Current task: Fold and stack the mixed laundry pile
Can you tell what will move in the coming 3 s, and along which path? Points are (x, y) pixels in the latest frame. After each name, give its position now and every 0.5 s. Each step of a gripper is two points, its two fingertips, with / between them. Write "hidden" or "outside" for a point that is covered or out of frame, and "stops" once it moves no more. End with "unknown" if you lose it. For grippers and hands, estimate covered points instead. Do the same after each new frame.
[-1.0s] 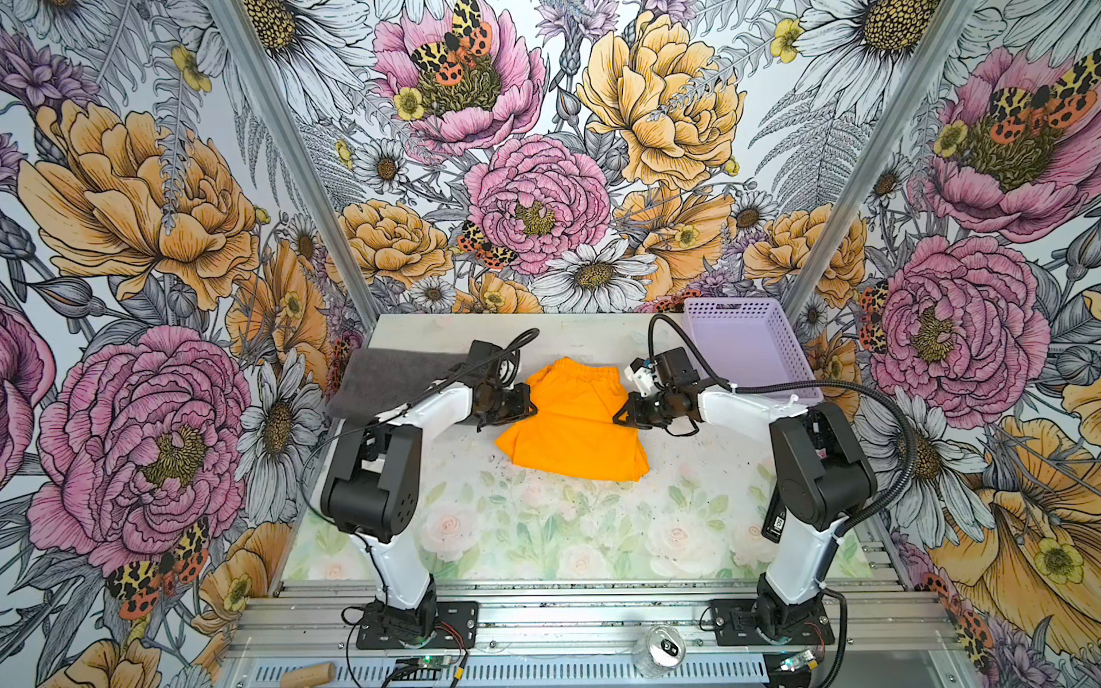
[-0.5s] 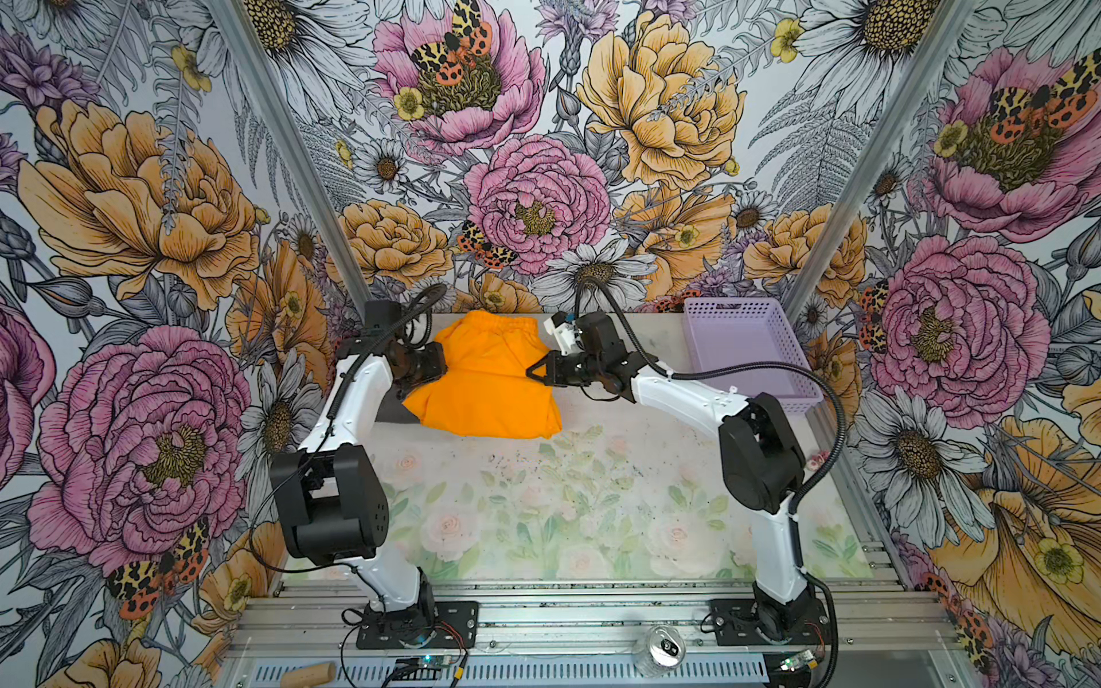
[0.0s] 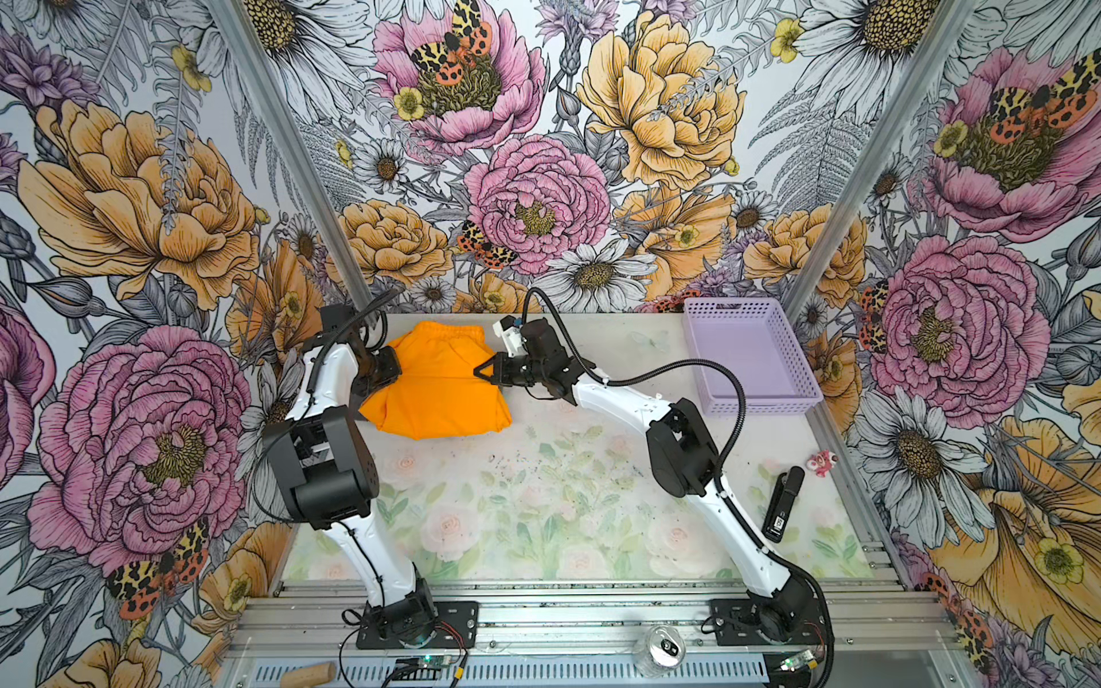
left gripper: (401, 370)/(401, 373) (394, 369)/(394, 373) (384, 358)/(384, 370) (418, 369)/(422, 382) (470, 406)/(471, 421) (459, 423)/(473, 428) (451, 421)/(470, 427)
right gripper: (473, 370)/(473, 373) (471, 370)/(471, 375) (492, 361)/(493, 368) (540, 366)/(541, 377) (636, 390)/(643, 409) (712, 430)/(710, 444) (719, 420)/(710, 428)

